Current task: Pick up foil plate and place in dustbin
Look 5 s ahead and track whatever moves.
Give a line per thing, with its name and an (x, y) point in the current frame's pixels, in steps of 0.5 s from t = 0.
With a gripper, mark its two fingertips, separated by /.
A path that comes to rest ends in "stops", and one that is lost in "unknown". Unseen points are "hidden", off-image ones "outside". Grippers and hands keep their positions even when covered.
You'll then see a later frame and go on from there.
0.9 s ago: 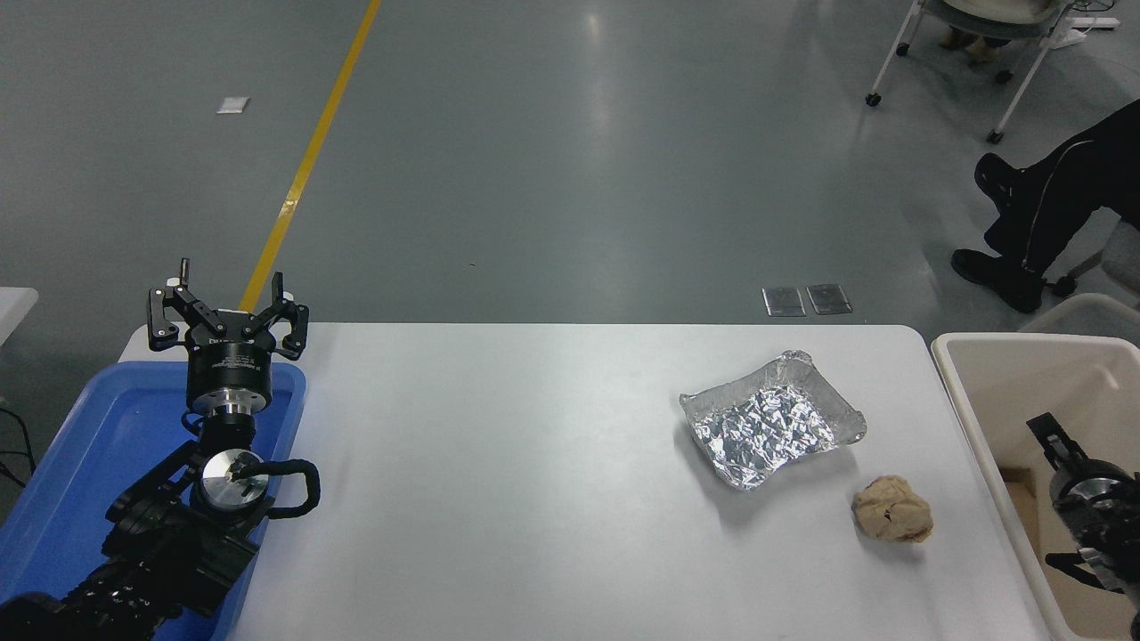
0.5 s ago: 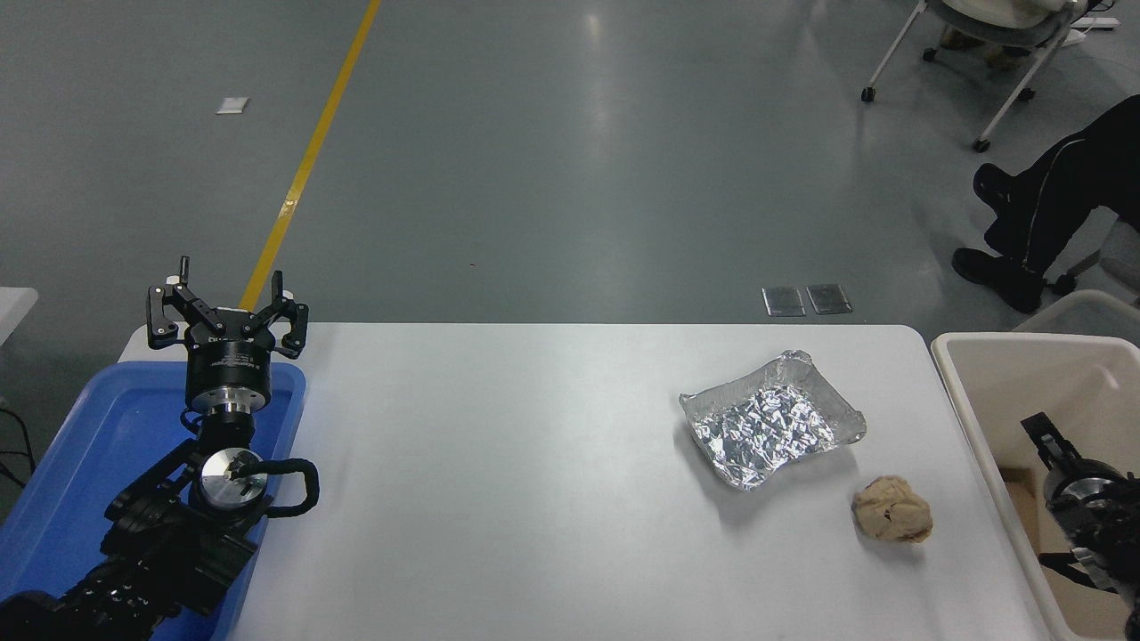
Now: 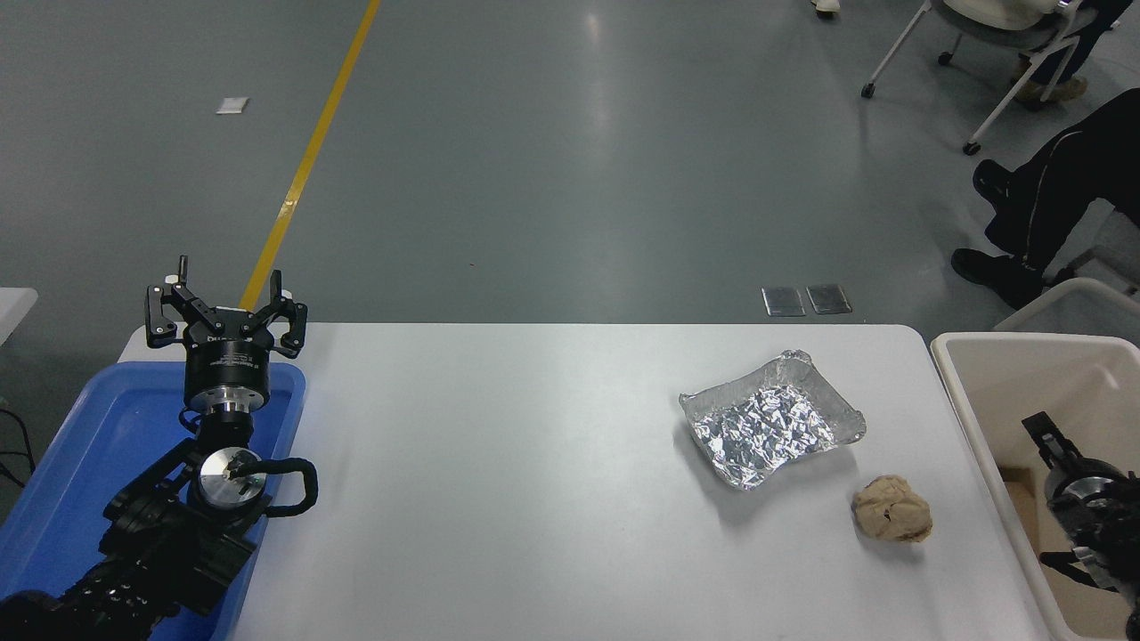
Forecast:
robot's right gripper: (1048, 430)/(1092, 493) (1042, 410)/(1087, 470) (1016, 362)/(1071, 413) (962, 293)/(1023, 336) (808, 278)/(887, 300) (764, 364)/(857, 380) (780, 376)/(878, 393) (804, 400)/(885, 432) (804, 415)/(863, 469) (800, 446)/(843, 504) (784, 452)/(802, 480)

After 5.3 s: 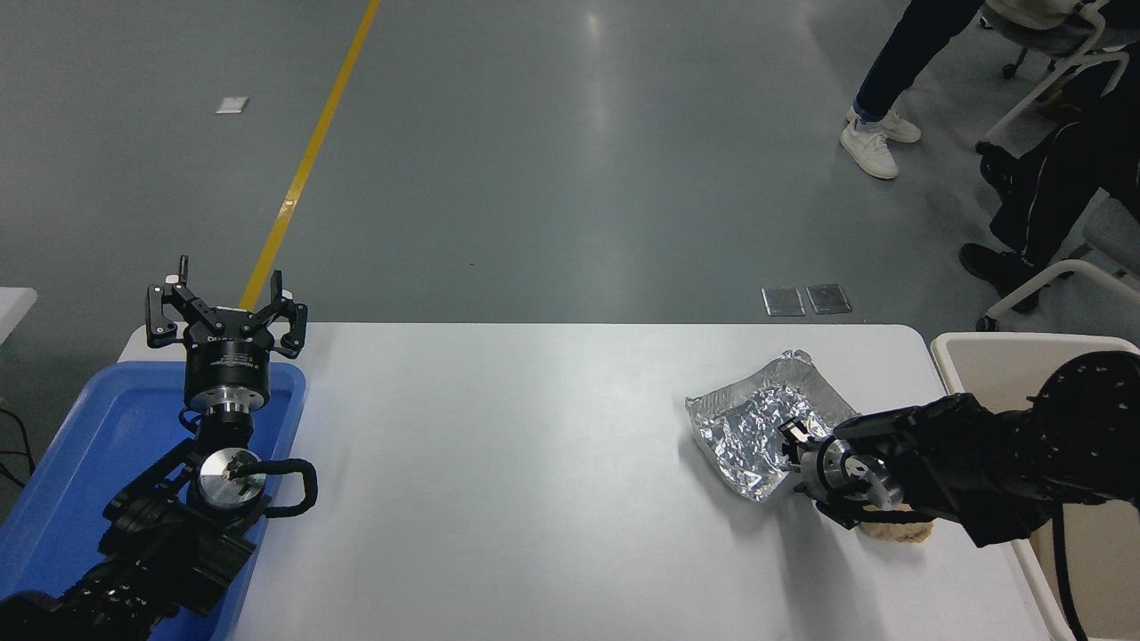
crinkled aluminium foil tray: (773, 426) (799, 411) (828, 366) (858, 315) (898, 285) (968, 282) (1042, 335) (1081, 414) hidden hidden hidden
robot's right gripper: (796, 476)/(796, 476) (828, 453)/(828, 453) (875, 396)/(875, 396) (912, 333)/(912, 333) (953, 310)/(953, 310) (1028, 308)/(1028, 308) (1098, 374)/(1098, 374) outside outside (1103, 392)/outside (956, 321)/(1022, 367)

